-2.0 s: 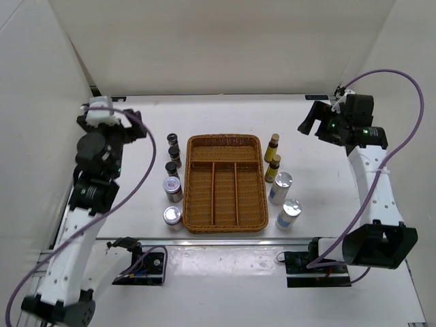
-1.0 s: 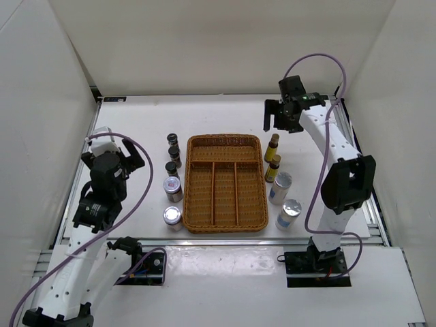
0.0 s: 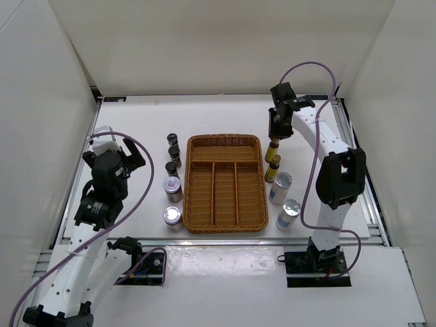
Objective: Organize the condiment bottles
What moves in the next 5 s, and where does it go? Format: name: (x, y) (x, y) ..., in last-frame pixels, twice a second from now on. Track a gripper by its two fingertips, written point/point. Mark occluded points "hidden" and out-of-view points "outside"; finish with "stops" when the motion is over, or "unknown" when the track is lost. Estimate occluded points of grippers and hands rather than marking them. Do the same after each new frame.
yellow bottle with tan cap: (272, 148) (266, 134) (241, 158) (229, 169) (224, 170) stops
yellow bottle with tan cap: (272, 168) (272, 168) (272, 168) (272, 168) (272, 168) (272, 168) (272, 168) (273, 168) (276, 161) (254, 149) (237, 185)
robot's right gripper: (273, 138)/(280, 138) (265, 123)/(272, 122) (233, 149)/(240, 146) (222, 155)/(229, 152) (219, 162)/(226, 159) (218, 161)/(241, 153) (270, 137)/(297, 137) (272, 159)/(287, 159) (276, 153)/(284, 152) (256, 149)/(264, 146) (235, 189)/(242, 185)

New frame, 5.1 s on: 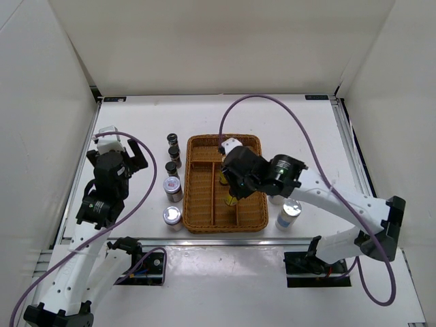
yellow bottle with tan cap: (233, 193) (224, 191) stops
white shaker with silver lid: (280, 188) (280, 188) (280, 188) (280, 188) (280, 188) (274, 179) (254, 166) (247, 175) stops
robot's right gripper: (233, 190)/(240, 186) (222, 190)/(229, 186) (218, 189)/(241, 177) (267, 161)/(295, 160) (272, 182)/(296, 181) (275, 173)/(292, 172) (245, 166)/(261, 161) (240, 174)/(258, 169) (255, 164)/(282, 159) (283, 203)/(309, 205) (282, 213)/(299, 216)

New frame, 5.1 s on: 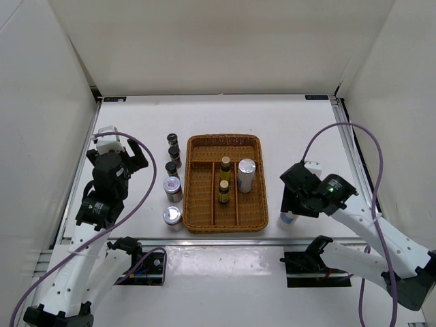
white shaker with silver lid: (290, 212) (273, 196) (253, 198) stops
short jar with white lid: (173, 189) (173, 189) (173, 189) (173, 189) (173, 189) (173, 189) (176, 183) (189, 166) (198, 179) stops
robot's left gripper: (113, 155)/(139, 148) (114, 155)/(140, 148) (125, 157)/(149, 153) (134, 162)/(158, 157) (148, 175)/(170, 170) (159, 185)/(180, 182) (163, 183)/(179, 181) (182, 160)/(200, 160) (190, 172)/(207, 173) (189, 170)/(211, 170) (164, 186)/(187, 184)
robot's right gripper: (285, 208)/(303, 212) (268, 194)/(286, 194) (246, 197)/(263, 194) (241, 199)/(266, 195) (258, 179)/(285, 176) (263, 186)/(291, 183) (267, 188)/(295, 184) (274, 189)/(302, 186) (281, 192)/(309, 190) (286, 195)/(314, 194) (290, 197)/(318, 196)

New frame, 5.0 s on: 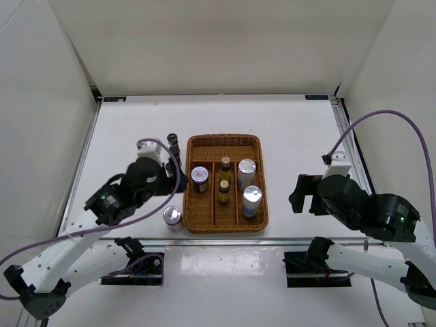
short jar with white lid: (173, 218) (173, 218) (173, 218) (183, 203) (192, 198) (196, 204) stops
small black-capped spice bottle: (173, 143) (173, 143) (173, 143) hidden hidden (173, 143) (173, 143) hidden (173, 143) (173, 138) (172, 133)
robot's left gripper: (164, 180)/(188, 179) (161, 210)/(184, 205) (164, 213)/(180, 209) (167, 182)/(184, 179) (187, 189)/(203, 187) (188, 196)/(204, 194) (190, 178)/(214, 177) (161, 125)/(183, 120) (161, 137)/(179, 133) (167, 139)/(179, 137) (172, 115)/(183, 113)
robot's right gripper: (290, 197)/(318, 196) (289, 198)/(317, 196) (290, 197)/(318, 196) (292, 198)/(321, 197) (293, 197)/(321, 196) (293, 197)/(322, 197) (297, 192)/(327, 189) stops

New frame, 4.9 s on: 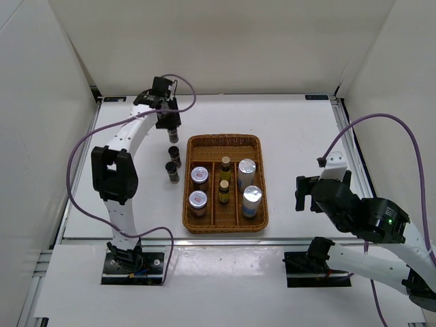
small black-capped spice bottle: (172, 133) hidden (238, 133) (241, 141) stops
small black-capped spice bottle: (175, 157) (175, 157) (175, 157) hidden hidden (175, 157) (175, 157) (181, 146) (207, 121) (219, 137) (223, 147)
robot's left gripper: (168, 127)/(178, 125) (220, 96)/(231, 97) (234, 126)/(245, 128) (237, 135)/(247, 136) (231, 127)/(252, 131) (160, 109)/(185, 106) (167, 154)/(184, 152) (170, 150)/(181, 149) (202, 115)/(213, 116) (219, 142)/(229, 144) (214, 141)/(234, 144)

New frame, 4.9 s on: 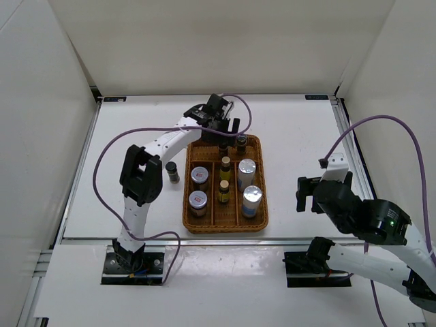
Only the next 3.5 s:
small black-capped spice bottle: (172, 172) (172, 172) (172, 172) (172, 172) (193, 130) (200, 139) (201, 147) (201, 149)
robot's left gripper: (215, 143)/(234, 146) (170, 119)/(195, 120) (159, 167)/(180, 164) (165, 170)/(178, 168) (181, 130)/(192, 128) (197, 140)/(208, 139) (194, 143)/(210, 143) (172, 116)/(197, 117)

